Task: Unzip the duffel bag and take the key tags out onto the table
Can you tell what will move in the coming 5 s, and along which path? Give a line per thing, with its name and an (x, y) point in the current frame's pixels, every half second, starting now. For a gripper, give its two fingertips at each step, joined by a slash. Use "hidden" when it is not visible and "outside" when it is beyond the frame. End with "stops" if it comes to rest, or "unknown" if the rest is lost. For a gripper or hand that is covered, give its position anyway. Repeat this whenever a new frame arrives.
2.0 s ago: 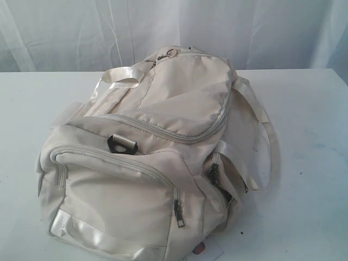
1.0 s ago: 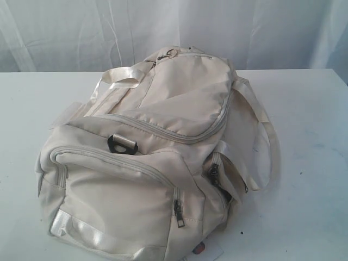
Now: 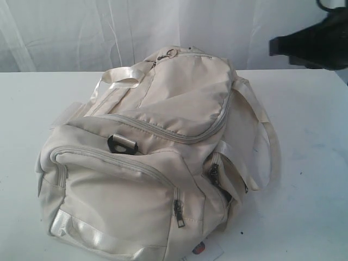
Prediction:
cream duffel bag: (149, 156) (149, 156) (149, 156) (149, 156) (149, 156) (149, 156) (149, 156) (149, 156) (149, 156) (145, 155) (132, 155)
robot's left gripper: outside outside outside outside outside outside (42, 66)/(43, 66) (107, 170)/(110, 186) (111, 166)/(113, 174) (62, 176)/(62, 179) (10, 159)/(11, 162)
robot's right gripper: (296, 62)/(296, 62) (264, 110)/(264, 110) (259, 122)/(259, 122) (251, 121)/(251, 121) stops

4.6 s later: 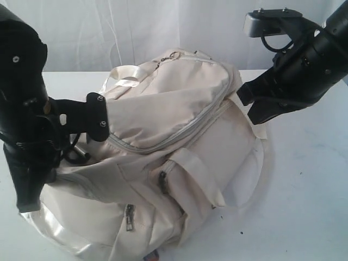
cream duffel bag: (144, 154) (129, 156) (127, 158) stops
robot's left gripper: (51, 176)/(51, 179) (4, 158)/(5, 161) (21, 157)/(22, 160) (16, 159)/(26, 189) (31, 133)/(39, 149) (35, 155)/(37, 159) (41, 154)/(43, 158) stops
robot's right gripper: (250, 120)/(250, 120) (250, 120)/(250, 120) (249, 115)/(249, 115) (237, 82)/(237, 82) (183, 33)/(200, 20) (162, 72)/(175, 49) (172, 70)/(173, 67) (163, 69)/(173, 52) (153, 84)/(165, 59) (159, 83)/(163, 73) (169, 77)/(169, 77)

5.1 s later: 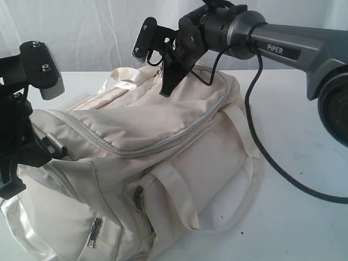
robot's left gripper: (43, 155)/(45, 159) (43, 155)/(45, 159) (43, 155)/(45, 159) (46, 153)/(48, 157) (46, 153)/(48, 157) (46, 154)/(48, 158) (46, 154)/(48, 158) (39, 168)/(41, 172) (16, 153)/(18, 156) (4, 144)/(6, 146) (1, 130)/(3, 132)
robot's right gripper: (169, 73)/(169, 73) (174, 65)/(174, 65) (177, 68)/(177, 68) (159, 63)/(163, 61) (149, 88)/(166, 71) (181, 71)/(181, 70) (158, 68)/(166, 61) (170, 79)/(173, 76) (213, 60)/(213, 60) (220, 50)/(241, 46) (204, 78)/(221, 77)

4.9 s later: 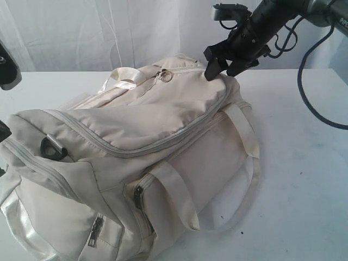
cream duffel bag: (126, 159) (127, 158) (132, 158) (140, 161) (145, 162) (149, 164) (153, 165) stops
robot's left gripper: (1, 130)/(3, 132) (1, 129)/(3, 131) (3, 131)/(5, 133) (4, 131)/(6, 133) (6, 130)/(8, 132) (5, 99)/(7, 101) (109, 54)/(110, 54) (169, 76)/(172, 74) (167, 90)/(185, 81) (180, 91)/(195, 84) (189, 80)/(191, 79)
robot's right gripper: (205, 78)/(226, 76) (215, 78)/(217, 78) (229, 78)/(231, 78) (246, 88)/(248, 88) (261, 108)/(263, 108) (252, 84)/(278, 82) (256, 59)/(284, 58) (255, 59)/(283, 58) (254, 56)/(282, 55) (252, 59)/(280, 58) (252, 60)/(280, 59)

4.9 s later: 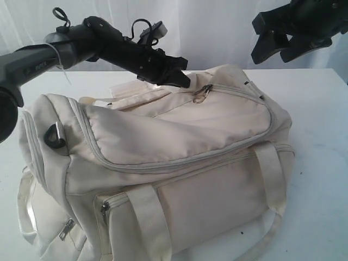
robot's left gripper: (189, 85)/(190, 85) (184, 59)/(186, 59) (183, 51)/(184, 51) stops
robot's right gripper: (252, 60)/(280, 59) (229, 54)/(253, 55) (194, 72)/(216, 74) (186, 78)/(207, 82) (198, 91)/(215, 91) (197, 100)/(213, 94) (214, 101)/(219, 99) (202, 100)/(221, 94) (196, 104)/(213, 98) (205, 106)/(218, 101) (230, 103)/(244, 96)

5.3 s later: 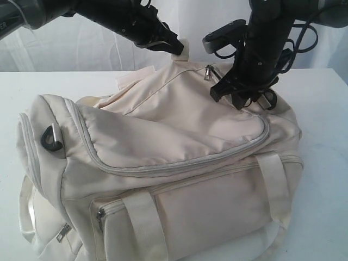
robot's left gripper: (182, 49)/(184, 49) (180, 48)/(182, 48) (177, 49)/(179, 49) (177, 48)/(178, 48) (176, 47)/(178, 47) (175, 44)/(176, 44) (175, 44)/(176, 44) (175, 44)/(176, 44) (175, 44)/(176, 44) (158, 32)/(183, 34) (127, 35)/(146, 43)
robot's right gripper: (236, 109)/(250, 101) (242, 113)/(257, 106) (260, 123)/(276, 116) (277, 139)/(295, 132) (267, 170)/(286, 165) (204, 176)/(220, 174) (147, 194)/(163, 190) (91, 215)/(112, 206) (82, 216)/(87, 214) (98, 215)/(130, 189) (169, 143)/(201, 122)

